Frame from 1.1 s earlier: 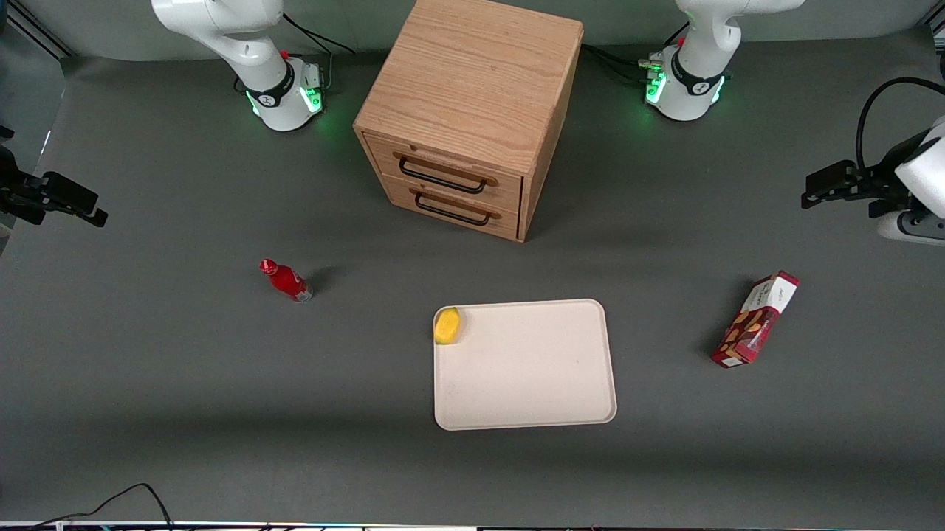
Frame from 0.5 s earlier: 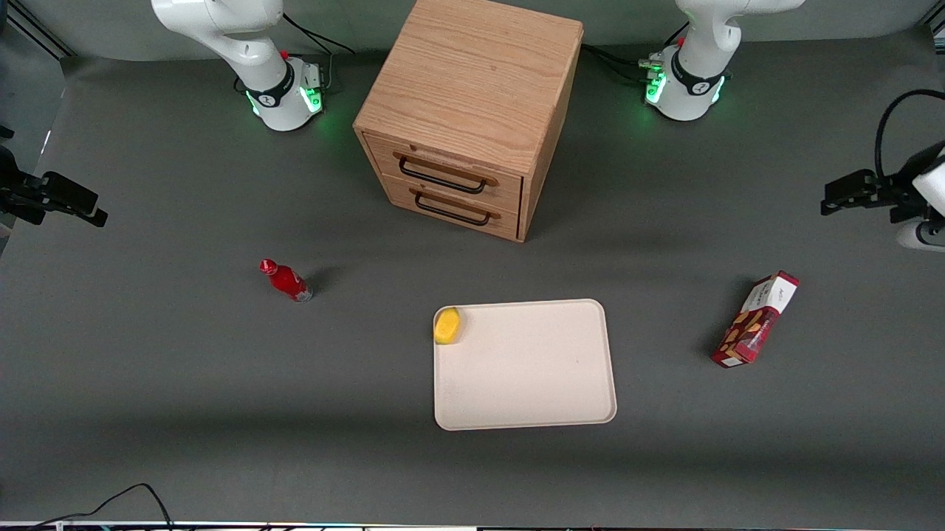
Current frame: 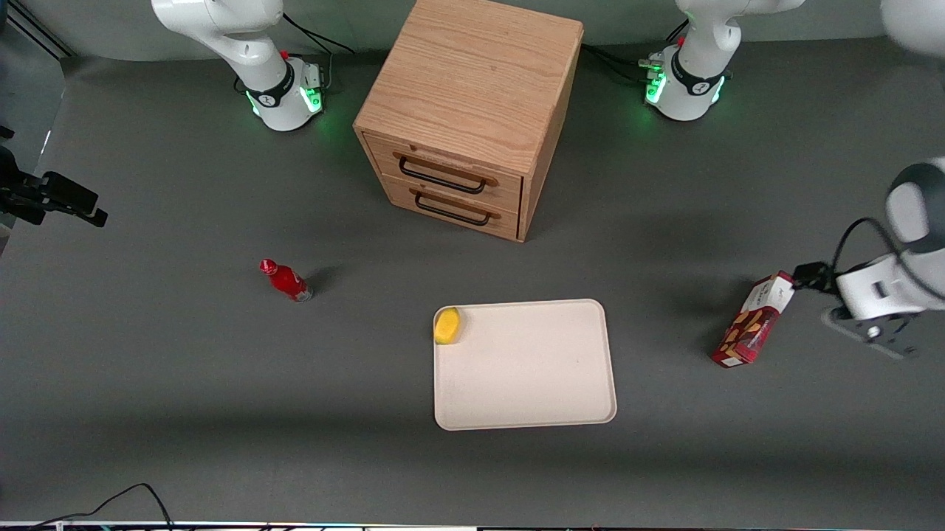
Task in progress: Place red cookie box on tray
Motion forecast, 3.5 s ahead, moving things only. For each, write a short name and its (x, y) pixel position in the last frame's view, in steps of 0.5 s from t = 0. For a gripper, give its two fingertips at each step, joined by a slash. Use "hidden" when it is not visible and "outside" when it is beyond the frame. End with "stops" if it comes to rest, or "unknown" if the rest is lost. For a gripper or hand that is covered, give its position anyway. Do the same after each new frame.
red cookie box: (756, 319) (756, 319) (757, 313) (734, 272) (620, 332) (594, 349) stops
right gripper: (793, 286)/(797, 270) (738, 318)/(734, 303) (752, 314)/(755, 300) (733, 278)/(735, 263) (612, 333)/(619, 322) (634, 313)/(639, 301) (698, 270)/(698, 255) (732, 246)/(731, 230)

